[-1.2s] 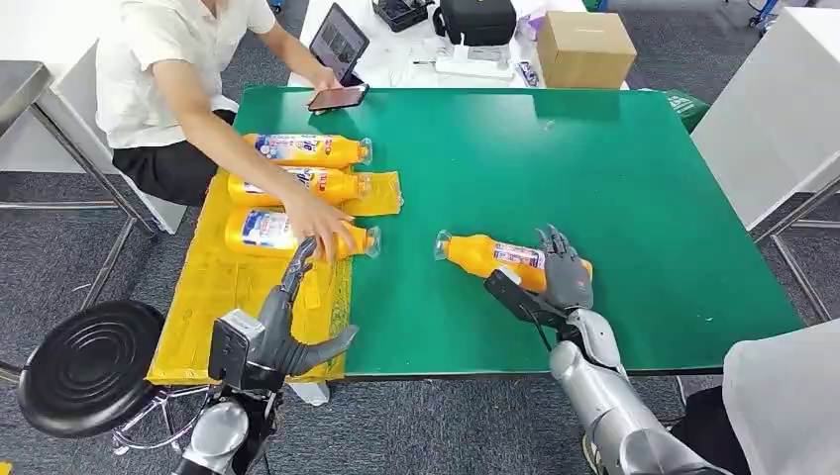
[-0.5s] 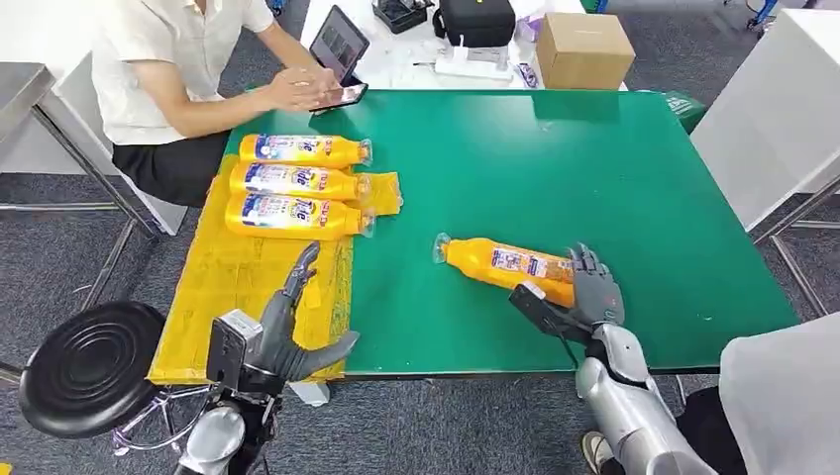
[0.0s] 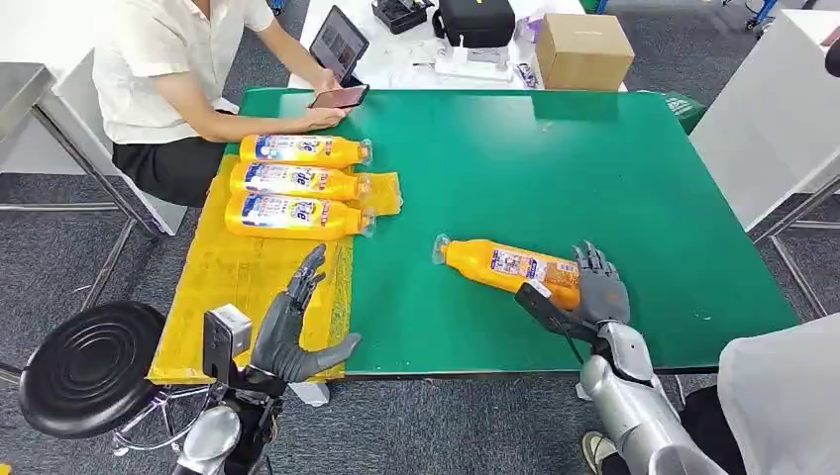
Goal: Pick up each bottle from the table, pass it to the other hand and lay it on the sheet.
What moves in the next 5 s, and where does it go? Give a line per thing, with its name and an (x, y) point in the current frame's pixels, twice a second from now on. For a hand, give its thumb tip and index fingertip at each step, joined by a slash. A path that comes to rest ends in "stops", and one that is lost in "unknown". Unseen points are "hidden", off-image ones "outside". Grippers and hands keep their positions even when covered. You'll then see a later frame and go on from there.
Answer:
orange detergent bottle: (516, 269) (508, 264) (501, 259) (495, 256) (449, 266) (391, 274) (344, 282) (320, 289) (327, 289) (306, 271) (289, 252)
left robot hand: (360, 336)/(323, 245) (362, 332)/(328, 243) (365, 328)/(334, 240) (367, 326)/(337, 239) (364, 331)/(336, 245) (360, 339)/(330, 257) (352, 326)/(316, 255) (348, 315)/(315, 239) (350, 308)/(307, 256) (334, 283)/(286, 246) (319, 265)/(283, 224)
right robot hand: (549, 295)/(576, 245) (534, 289)/(559, 244) (520, 282)/(542, 243) (515, 280)/(535, 245) (476, 306)/(487, 258) (419, 325)/(431, 267) (369, 344)/(383, 279) (348, 354)/(360, 290) (344, 353)/(360, 291) (331, 362)/(351, 275) (339, 356)/(351, 272)
bystander's hand: outside outside (766, 138)/(755, 109) (783, 140)/(761, 120) outside outside outside outside outside outside outside

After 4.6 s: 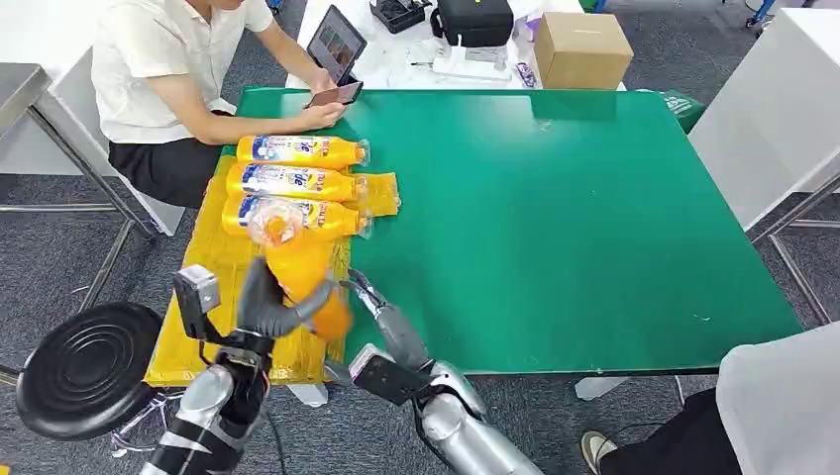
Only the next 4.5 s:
orange detergent bottle: (302, 268) (286, 248) (284, 249) (291, 264) (294, 271) stops
left robot hand: (331, 278)/(282, 244) (316, 261)/(283, 219) (311, 262)/(295, 218) (314, 276)/(314, 233) (320, 280)/(318, 234) (328, 279)/(311, 227) (327, 278)/(299, 218) (312, 288)/(265, 222) (311, 336)/(260, 257) (306, 345)/(248, 272)
right robot hand: (328, 363)/(349, 272) (341, 354)/(352, 273) (346, 351)/(351, 273) (344, 351)/(348, 274) (342, 354)/(344, 276) (340, 357)/(340, 278) (342, 367)/(342, 284) (370, 369)/(385, 281) (445, 352)/(497, 264) (507, 347)/(533, 276)
seated person's left hand (as seen in image): (325, 105)/(344, 106) (327, 105)/(346, 106) (327, 105)/(346, 106) (326, 105)/(344, 106) (326, 105)/(345, 106) (328, 105)/(346, 106) (328, 104)/(346, 106) (330, 103)/(347, 105) (336, 101)/(349, 105) (326, 74)/(343, 76)
seated person's right hand (as seen in image): (331, 87)/(311, 101) (333, 86)/(312, 101) (333, 86)/(312, 101) (331, 86)/(311, 101) (332, 87)/(312, 101) (333, 87)/(312, 101) (333, 87)/(312, 101) (330, 78)/(315, 97) (322, 58)/(320, 87) (266, 67)/(249, 91)
bystander's hand: outside (777, 159)/(749, 184) (754, 172)/(729, 198) (715, 194)/(696, 223) (746, 193)/(727, 224) (824, 176)/(801, 211) outside outside outside outside

